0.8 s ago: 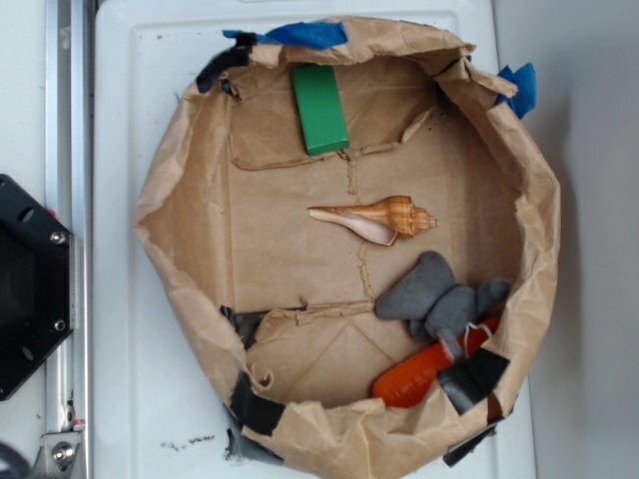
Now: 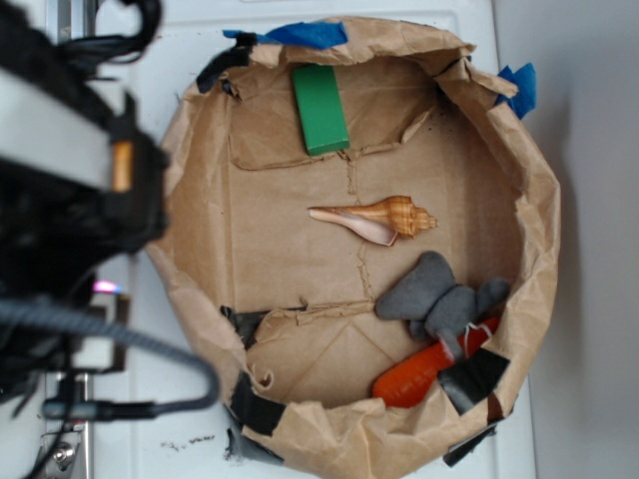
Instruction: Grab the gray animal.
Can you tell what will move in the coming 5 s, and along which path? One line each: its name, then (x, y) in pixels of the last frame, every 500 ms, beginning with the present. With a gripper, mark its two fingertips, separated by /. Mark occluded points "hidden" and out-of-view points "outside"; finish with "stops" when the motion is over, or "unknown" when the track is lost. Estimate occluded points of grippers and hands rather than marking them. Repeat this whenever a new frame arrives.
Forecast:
gray plush animal: (439, 301) (439, 301) (439, 301) (439, 301) (439, 301) (439, 301) (444, 305) (456, 313) (462, 318) stops
orange spiral seashell: (377, 219) (377, 219) (377, 219) (377, 219) (377, 219) (377, 219) (370, 217) (352, 212) (339, 208) stops
orange toy carrot: (430, 366) (430, 366) (430, 366) (430, 366) (430, 366) (430, 366) (427, 371) (418, 382) (413, 388) stops
robot's right gripper: (117, 164)/(109, 316) (291, 153)/(250, 277) (341, 155)/(308, 252) (406, 180)/(372, 267) (445, 238)/(403, 320) (438, 243)/(397, 324) (432, 261)/(389, 333) (443, 282)/(404, 339) (430, 296)/(404, 332) (425, 286)/(374, 348) (443, 261)/(381, 334)

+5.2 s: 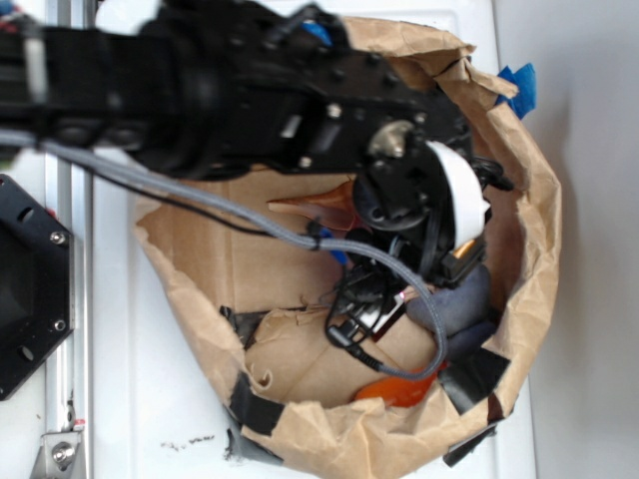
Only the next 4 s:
gray plush animal: (460, 318) (460, 319) (460, 320) (460, 325) (460, 327) (432, 310) (384, 279) (341, 249) (313, 221)
robot's right gripper: (456, 251)/(393, 322) (489, 262)/(421, 326) (497, 291)/(427, 350) (491, 296)/(426, 351) (487, 301)/(434, 349) (453, 293)/(405, 348) (393, 239)/(363, 320) (289, 219)/(310, 304) (268, 203)/(299, 287)

